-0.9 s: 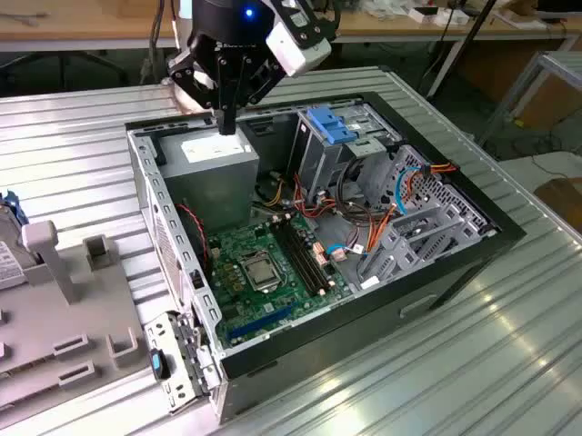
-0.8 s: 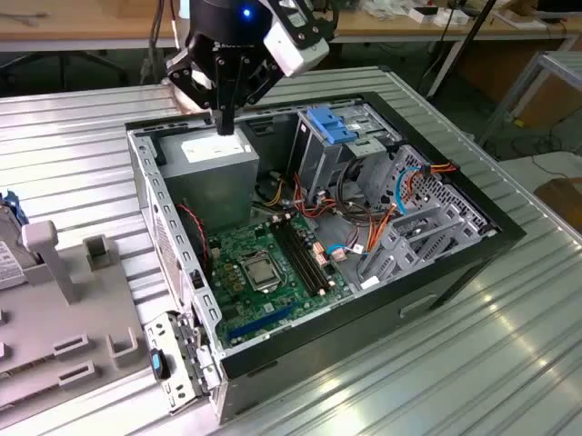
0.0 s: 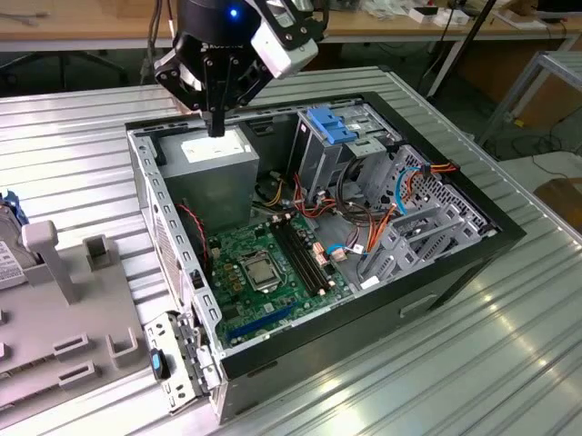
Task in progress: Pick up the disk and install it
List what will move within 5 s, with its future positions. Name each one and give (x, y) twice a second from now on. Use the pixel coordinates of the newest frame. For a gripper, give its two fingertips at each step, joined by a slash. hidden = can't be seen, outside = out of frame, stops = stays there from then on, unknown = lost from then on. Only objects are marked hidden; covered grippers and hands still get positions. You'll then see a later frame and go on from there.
gripper: (218, 133)/(217, 133) (209, 135)/(208, 135) (200, 136)/(200, 136) (186, 138)/(185, 138) (171, 140)/(171, 140) (160, 142)/(160, 142) (150, 144)/(150, 144) (139, 146)/(138, 146) (125, 148)/(125, 148) (114, 150)/(114, 150) (105, 152)/(105, 152)

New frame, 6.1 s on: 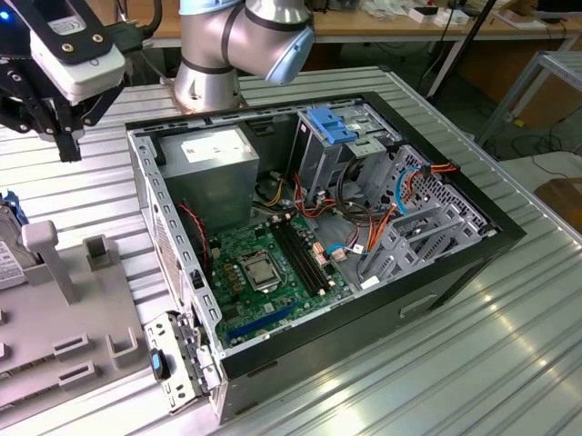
gripper: (74, 157)/(73, 157) (52, 157)/(51, 157) (32, 161)/(31, 161) (15, 164)/(15, 164) outside outside outside outside outside outside outside

